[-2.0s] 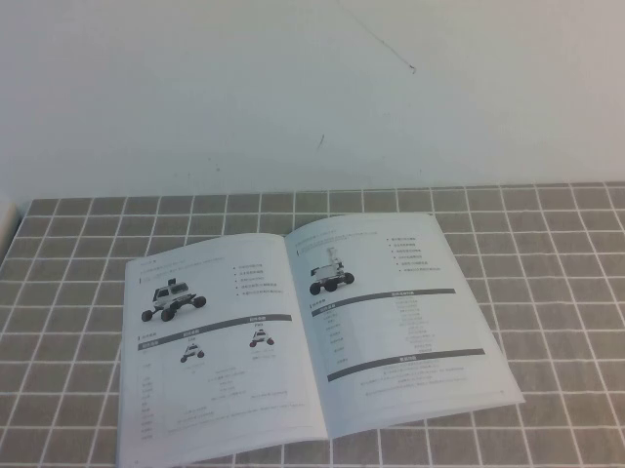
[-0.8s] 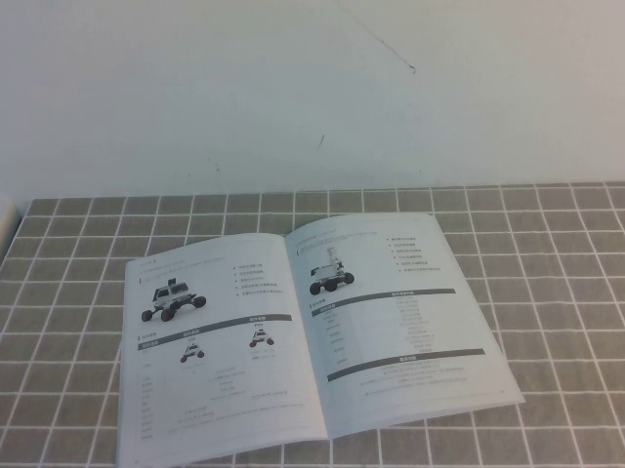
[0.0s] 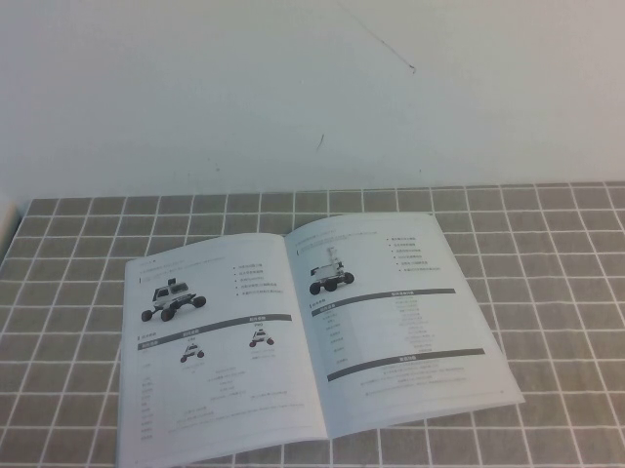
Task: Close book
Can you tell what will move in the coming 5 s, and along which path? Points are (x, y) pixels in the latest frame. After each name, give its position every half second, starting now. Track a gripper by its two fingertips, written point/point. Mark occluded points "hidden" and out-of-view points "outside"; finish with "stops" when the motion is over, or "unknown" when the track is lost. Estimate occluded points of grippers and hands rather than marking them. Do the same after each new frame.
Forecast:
white robot catalog book: (311, 335) (311, 335) (311, 335) (311, 335) (311, 335) (311, 335) (325, 329) (350, 318) (372, 308) (387, 297) (392, 295)
left gripper: outside outside (113, 333)/(112, 346) (152, 320)/(150, 334) (160, 328)/(158, 340) (155, 332)/(153, 343) (182, 325)/(180, 335) (229, 310)/(229, 320) (272, 279)/(273, 289) (311, 224)/(312, 235) (333, 184)/(333, 198)
right gripper: outside outside (579, 265)/(584, 279) (461, 300)/(468, 313) (441, 317)/(448, 328) (441, 319)/(448, 330) (441, 320)/(448, 331) (441, 320)/(448, 331) (453, 314)/(461, 325) (483, 299)/(492, 310) (515, 232)/(525, 246)

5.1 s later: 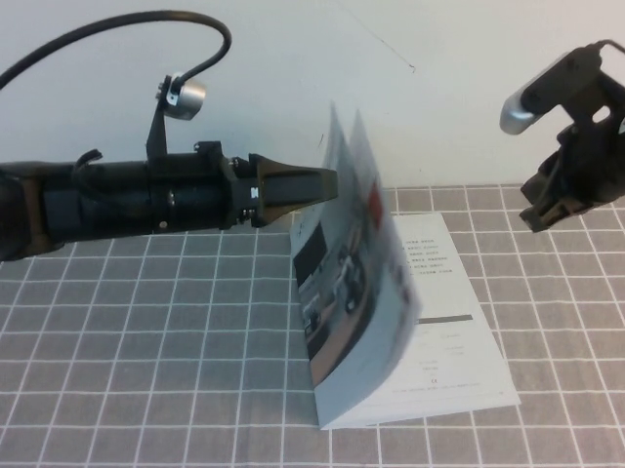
white robot catalog book: (393, 294) (400, 321) stops
left gripper: (337, 177)/(337, 191) (273, 138)/(272, 151) outside outside (81, 346)/(81, 365) (71, 390)/(73, 406) (35, 431)/(40, 441) outside outside outside outside
right gripper: (522, 215)/(532, 230) (619, 199)/(623, 208) outside outside outside outside outside outside outside outside outside

